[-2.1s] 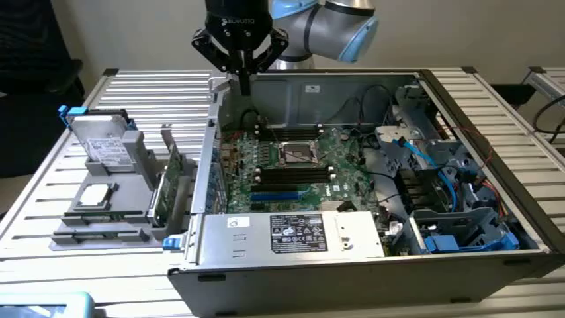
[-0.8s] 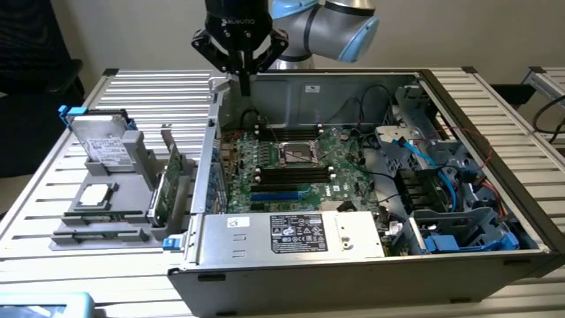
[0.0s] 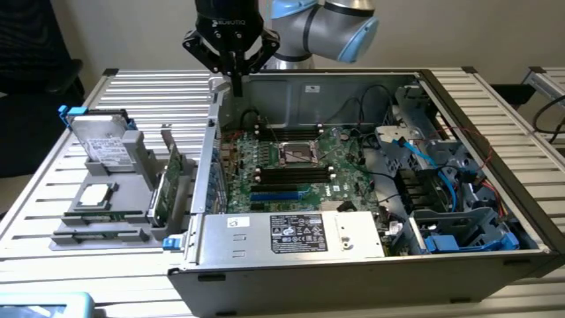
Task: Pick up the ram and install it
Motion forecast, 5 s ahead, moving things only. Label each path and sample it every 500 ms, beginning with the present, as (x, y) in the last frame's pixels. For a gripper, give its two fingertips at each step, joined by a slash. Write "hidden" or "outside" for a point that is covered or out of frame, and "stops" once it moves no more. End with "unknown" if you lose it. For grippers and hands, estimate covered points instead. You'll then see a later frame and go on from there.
gripper: (235, 94)/(235, 94) (224, 96)/(224, 96) (214, 98)/(213, 98) (203, 100)/(203, 100) (192, 103)/(191, 103) (180, 106)/(179, 106) (167, 110)/(167, 110) (155, 115)/(154, 115) (143, 122)/(143, 122) (133, 130)/(132, 130) (121, 137)/(121, 137)

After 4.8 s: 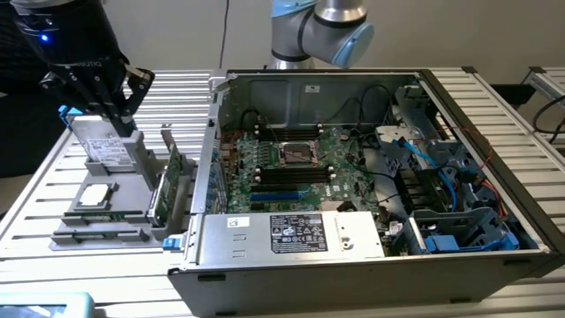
gripper: (126, 134)/(125, 134) (114, 141)/(113, 141) (102, 147)/(102, 147) (92, 152)/(91, 152) (87, 154)/(86, 154) (85, 155)/(85, 155) stops

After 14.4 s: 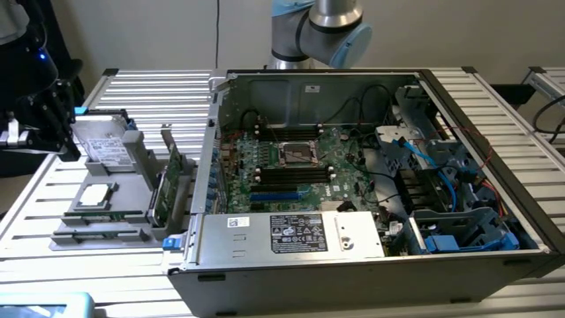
gripper: (73, 159)/(73, 159) (73, 159)/(73, 159) (74, 158)/(72, 161) (77, 153)/(70, 167) (79, 158)/(70, 175) (78, 169)/(69, 187) (79, 175)/(71, 193) (82, 180)/(74, 198) (85, 185)/(77, 203) (87, 191)/(79, 210) (92, 195)/(85, 214)

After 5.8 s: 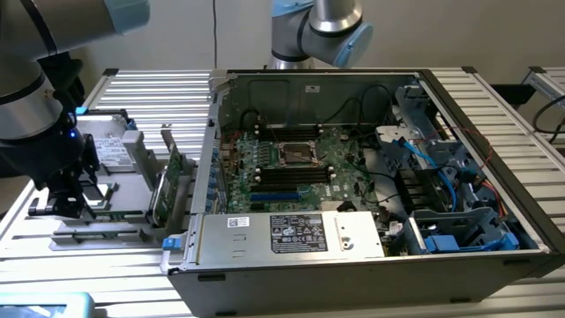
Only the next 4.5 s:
gripper: (96, 200)/(89, 219) (99, 203)/(93, 221) (101, 207)/(95, 225) (103, 211)/(96, 229) (104, 215)/(98, 233) (106, 218)/(100, 236) (108, 221)/(102, 239) stops

